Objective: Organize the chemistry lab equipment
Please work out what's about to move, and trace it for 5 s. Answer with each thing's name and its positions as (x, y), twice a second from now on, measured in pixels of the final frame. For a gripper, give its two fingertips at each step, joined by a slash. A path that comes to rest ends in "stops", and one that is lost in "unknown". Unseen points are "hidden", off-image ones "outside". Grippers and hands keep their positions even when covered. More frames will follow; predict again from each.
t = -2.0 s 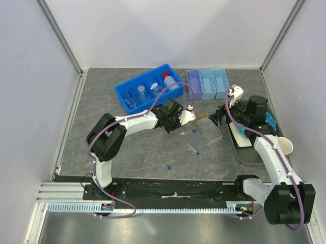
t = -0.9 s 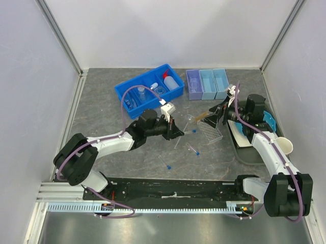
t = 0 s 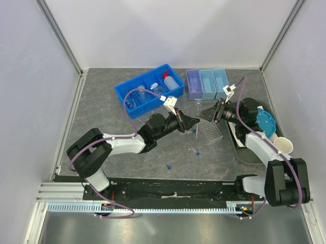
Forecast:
long-stem glass funnel: (198, 118) (198, 117) (193, 113) (191, 109) (191, 108) (193, 106) (205, 91) (209, 78) (208, 82) stops
robot's left gripper: (199, 119)/(199, 119) (200, 118)/(200, 118) (195, 116)/(195, 116) (193, 111)/(193, 111) (193, 110)/(193, 110) (187, 112)/(193, 111) (149, 109)/(163, 114) (132, 126)/(146, 135) stops
robot's right gripper: (196, 114)/(199, 113) (195, 115)/(198, 113) (195, 119)/(197, 116) (192, 121)/(195, 119) (193, 121)/(193, 121) (194, 119)/(194, 119) (207, 108)/(208, 108) (210, 86)/(210, 86) (211, 90)/(212, 90) stops

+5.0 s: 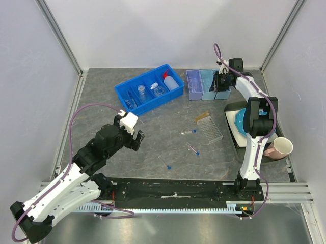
tan bristle brush: (199, 118) (199, 118) (199, 118) (199, 118) (199, 118) (200, 113) (203, 101) (205, 89) (217, 73) (220, 74) (221, 79)
robot's left gripper: (130, 126)/(144, 135) (129, 125)/(143, 135) (128, 125)/(142, 134) (121, 123)/(137, 131) stops
robot's right gripper: (210, 90)/(213, 90) (213, 79)/(221, 76) (193, 113)/(194, 101) (194, 119)/(191, 108) (194, 123)/(191, 116) (194, 122)/(193, 119) (192, 117)/(192, 117) (189, 100)/(189, 100) (226, 57)/(226, 57) (224, 69)/(224, 69) (223, 68)/(228, 67)

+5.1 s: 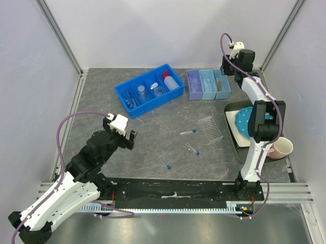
blue-capped test tube: (165, 163) (165, 163) (165, 163) (165, 163) (165, 163) (165, 163) (164, 163) (164, 163) (162, 160) (174, 149) (180, 139)
robot's left gripper: (120, 123)/(137, 132) (125, 125)/(141, 135) (139, 134)/(153, 140) (149, 164)/(165, 159) (157, 164)/(174, 159) (164, 162)/(170, 161) (161, 165)/(166, 164) (163, 164)/(165, 163) (162, 161)/(164, 161) (176, 149)/(177, 149) (181, 136)/(182, 136)
robot's right gripper: (222, 68)/(229, 67) (214, 81)/(222, 74) (207, 114)/(213, 106) (209, 114)/(215, 106) (209, 114)/(216, 105) (209, 114)/(216, 105) (210, 114)/(216, 105) (210, 114)/(216, 105) (210, 114)/(216, 105) (205, 119)/(209, 110) (193, 129)/(194, 118)

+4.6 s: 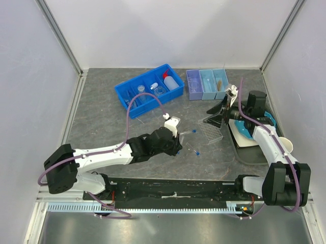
blue-capped test tube: (180, 145) (179, 137) (178, 130) (175, 125) (175, 123) (174, 126) (173, 132) (174, 140) (173, 143) stops
robot's left gripper: (180, 146)/(181, 147) (178, 135)/(179, 135) (179, 131)/(179, 131) (175, 124)/(175, 124) (177, 124)/(178, 125) (169, 122)/(176, 123) (159, 122)/(169, 124) (167, 135)/(173, 136) (172, 139)/(175, 140) stops
robot's right gripper: (203, 120)/(206, 112) (190, 131)/(190, 121) (180, 135)/(180, 126) (176, 135)/(176, 127) (175, 130)/(175, 128) (175, 132)/(176, 132) (175, 142)/(175, 142) (177, 146)/(177, 145) stops

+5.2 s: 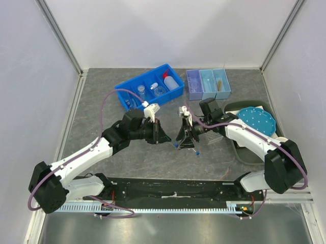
blue-capped test tube: (171, 142) (171, 132) (173, 128) (175, 124) (175, 124) (181, 121) (199, 113) (204, 113) (205, 115) stops
robot's left gripper: (169, 139)/(170, 140) (168, 130)/(168, 130) (170, 121)/(171, 121) (171, 120)/(172, 120) (171, 121)/(171, 121) (158, 118)/(167, 121) (143, 127)/(156, 134) (138, 130)/(151, 138) (134, 131)/(148, 138) stops
robot's right gripper: (177, 148)/(176, 140) (181, 131)/(181, 122) (179, 129)/(177, 123) (178, 125)/(177, 124) (177, 126)/(177, 125) (183, 122)/(183, 121) (199, 114)/(200, 113) (214, 112)/(215, 111) (209, 116)/(210, 115) (207, 120)/(207, 118) (206, 118)/(207, 117)

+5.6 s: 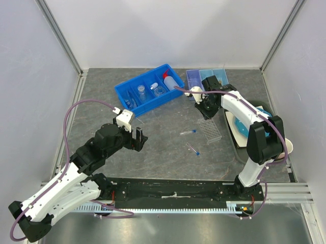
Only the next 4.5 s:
robot's left gripper: (133, 130)/(147, 137) (133, 130)/(147, 137) (133, 130)/(147, 137) (133, 131)/(147, 137) (132, 130)/(148, 138) (150, 139)/(160, 149) (165, 139)/(176, 144) (178, 128)/(185, 137) (182, 133)/(186, 139) (182, 134)/(182, 134)
robot's right gripper: (206, 118)/(207, 117) (206, 122)/(207, 121) (203, 122)/(204, 121) (200, 121)/(203, 118) (197, 117)/(204, 109) (202, 121)/(211, 108) (202, 124)/(209, 114) (208, 121)/(215, 109) stops

